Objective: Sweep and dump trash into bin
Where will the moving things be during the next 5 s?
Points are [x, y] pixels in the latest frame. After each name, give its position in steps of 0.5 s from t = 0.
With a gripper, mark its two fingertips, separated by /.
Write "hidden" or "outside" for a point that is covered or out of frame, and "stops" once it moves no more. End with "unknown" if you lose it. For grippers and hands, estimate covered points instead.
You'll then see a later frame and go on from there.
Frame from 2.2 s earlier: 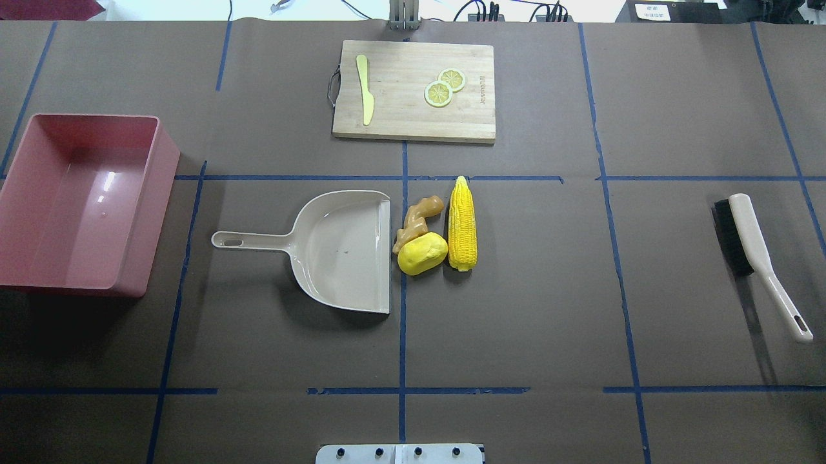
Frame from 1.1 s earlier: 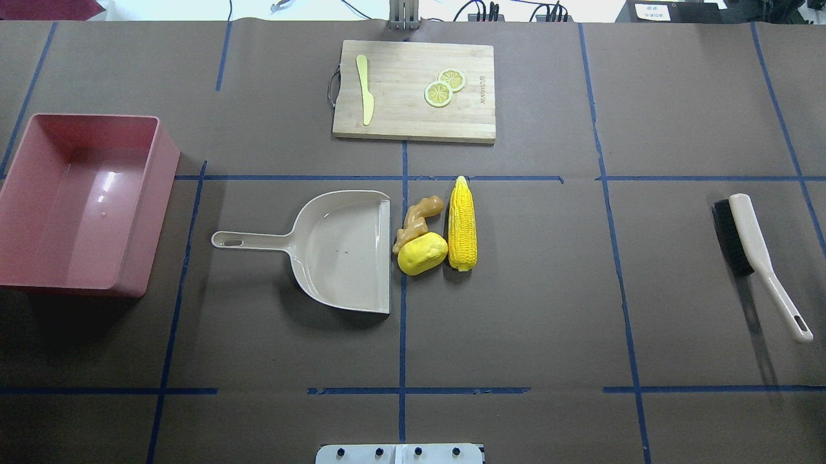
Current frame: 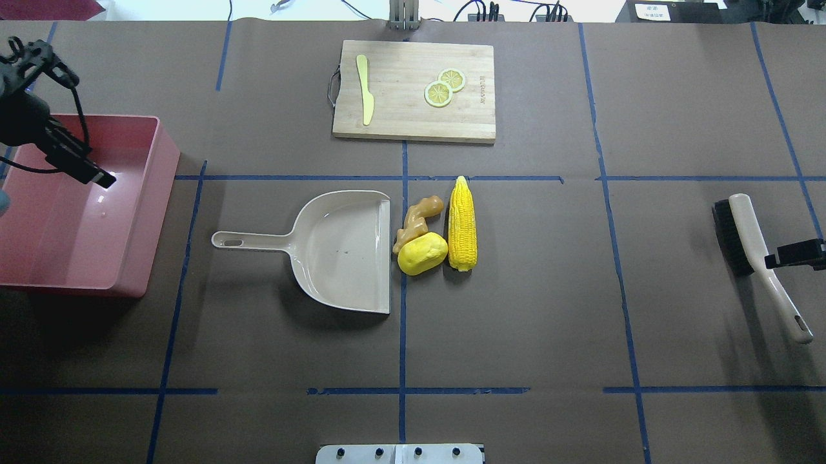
beige dustpan: [323, 250] [323, 250] [323, 250] [323, 250] [323, 250] [323, 250] [323, 250] [323, 248] [325, 241] [326, 233] [328, 226]
hand brush with black bristles: [754, 255] [754, 255] [754, 255] [754, 251] [710, 242] [659, 238] [618, 239] [586, 244] [564, 246] [545, 253] [529, 260]
robot's left gripper: [90, 155]/[112, 184] [142, 160]/[162, 191] [166, 160]/[188, 193] [193, 162]/[209, 199] [223, 177]/[225, 221] [260, 213]/[257, 260] [269, 229]/[265, 276] [269, 237]/[265, 278] [268, 239]/[266, 256] [268, 220]/[267, 237] [272, 210]/[269, 227]
robot's right gripper: [763, 264]/[805, 265] [754, 295]/[797, 297] [755, 303]/[790, 304] [759, 299]/[772, 300] [713, 291]/[726, 290] [659, 285]/[672, 284] [628, 288]/[641, 286] [584, 295]/[598, 295] [563, 295]/[577, 295] [539, 302]/[553, 303] [524, 310]/[538, 311]

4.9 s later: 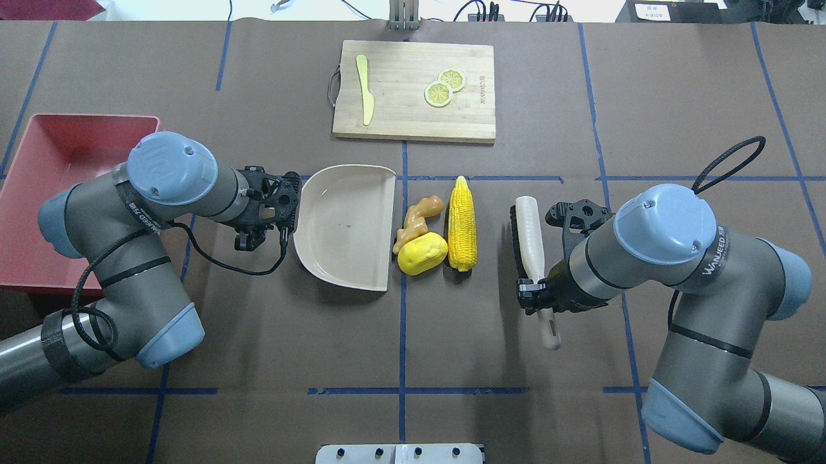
beige dustpan: [328, 226] [330, 228] [329, 232] [328, 236] [330, 237] [342, 232] [353, 228] [365, 223] [378, 220] [391, 216] [393, 193]
hand brush with black bristles: [530, 260] [519, 260] [515, 259] [512, 258] [506, 257] [493, 254] [481, 252] [470, 247] [462, 236] [454, 224] [540, 184]
yellow corn cob: [462, 226] [462, 226] [462, 226] [462, 226] [460, 225] [456, 224] [451, 224] [444, 220] [430, 209] [416, 197] [412, 172]
yellow lemon-like lump: [422, 254] [422, 254] [422, 254] [422, 254] [421, 254] [419, 253] [417, 252] [413, 251] [405, 251] [396, 250] [393, 227]
tan ginger root: [417, 222] [417, 222] [417, 222] [417, 222] [416, 220] [415, 217] [414, 213] [410, 209] [400, 206] [390, 203] [385, 179]
robot's left gripper: [270, 211]/[268, 227] [274, 213]/[272, 229] [274, 214]/[272, 230] [271, 217]/[268, 233] [267, 228]/[265, 245] [273, 227]/[271, 243] [283, 224]/[281, 240] [311, 220]/[312, 236] [332, 226]/[332, 242] [335, 225]/[336, 240] [335, 204]/[337, 220]
robot's right gripper: [526, 310]/[541, 311] [515, 310]/[529, 311] [505, 306]/[520, 307] [505, 306]/[519, 307] [505, 305]/[519, 307] [501, 306]/[515, 307] [489, 306]/[503, 307] [455, 299]/[469, 300] [435, 294]/[449, 295] [443, 280]/[457, 281] [528, 235]/[543, 239]

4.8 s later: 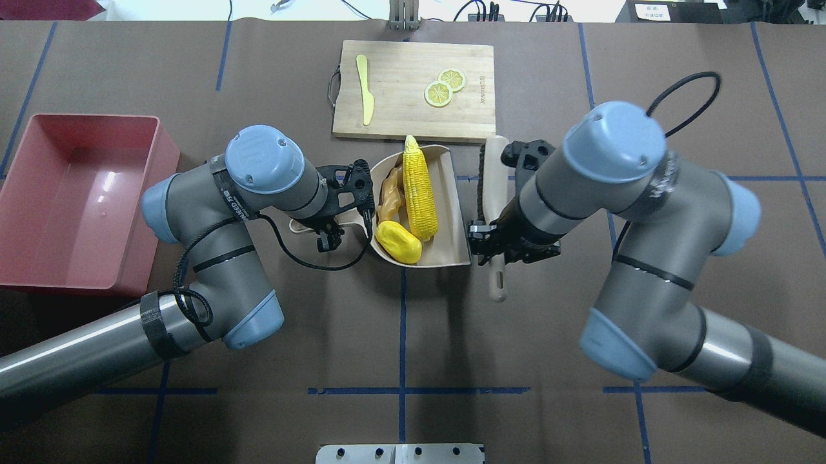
beige dustpan: [399, 209] [370, 167] [258, 92] [104, 74] [25, 79] [7, 87] [5, 85] [5, 88] [48, 65] [169, 127] [251, 208]
hand brush with black bristles: [493, 206] [587, 161] [629, 144] [630, 143] [630, 142] [628, 142] [626, 143] [625, 144] [622, 147] stops
yellow corn cob: [418, 189] [389, 145] [276, 70] [126, 50] [38, 55] [48, 109] [118, 196] [132, 210] stops
yellow lemon-like lump: [399, 241] [371, 203] [263, 133] [106, 112] hidden hidden [111, 191] [105, 193] [103, 193] [103, 193] hidden
tan ginger root: [391, 195] [362, 156] [252, 90] [100, 71] hidden hidden [116, 159] stops
robot's left gripper: [337, 217]/[339, 233] [316, 187]/[318, 203] [200, 127]/[204, 143] [33, 86]/[35, 104] outside outside outside outside outside [120, 137]/[116, 155] [217, 221]/[212, 238]
robot's right gripper: [481, 260]/[496, 262] [567, 221]/[582, 225] [610, 207]/[625, 210] [617, 204]/[632, 207] [616, 203]/[631, 206] [613, 202]/[627, 204] [611, 203]/[626, 205] [610, 204]/[625, 207] [608, 207]/[623, 209] stops

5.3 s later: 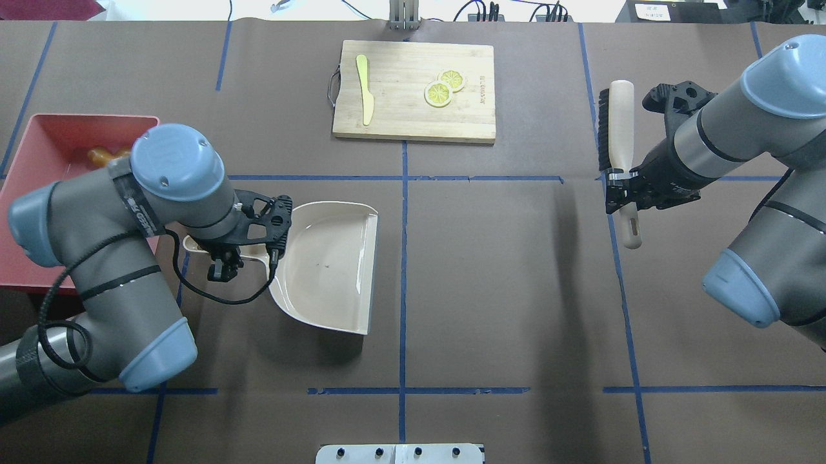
beige dustpan: [306, 263] [323, 262] [329, 258] stops
hand brush with black bristles: [619, 151] [617, 153] [615, 154] [614, 155] [625, 163] [678, 204] [738, 252] [752, 270] [739, 274] [731, 275] [731, 275]
robot's left gripper: [242, 248]/[238, 265] [262, 254]/[260, 271] [268, 250]/[266, 267] [268, 225]/[263, 267] [230, 169]/[225, 221] [136, 109]/[140, 157] [76, 90]/[87, 135] [72, 90]/[83, 134] [73, 91]/[85, 135] [69, 88]/[81, 136] [21, 73]/[40, 120]
robot's right gripper: [605, 210]/[620, 212] [604, 211]/[619, 213] [602, 214]/[617, 215] [601, 214]/[616, 215] [605, 216]/[619, 218] [668, 261]/[683, 263] [738, 309]/[752, 310] [752, 325]/[766, 326] [746, 324]/[762, 324] [754, 292]/[801, 298] [816, 256]/outside

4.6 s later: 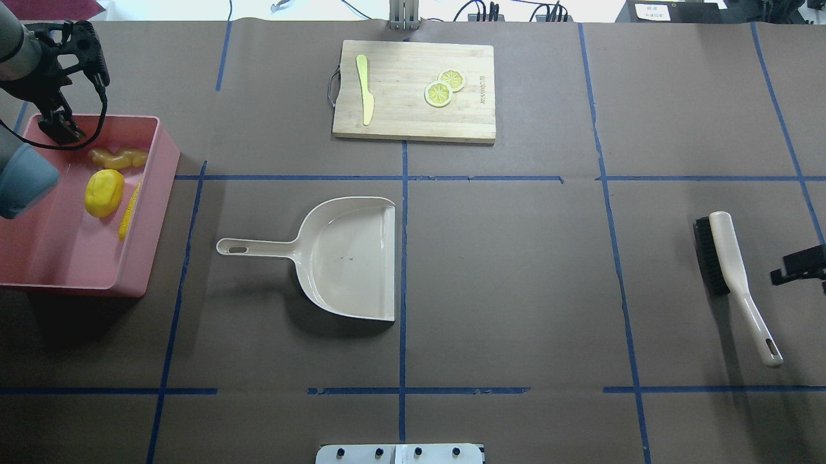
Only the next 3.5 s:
robot's left gripper: [64, 86]/[77, 135] [1, 72]/[25, 118] outside outside outside outside outside outside
robot's right gripper: [769, 280]/[816, 289] outside outside outside outside outside stops

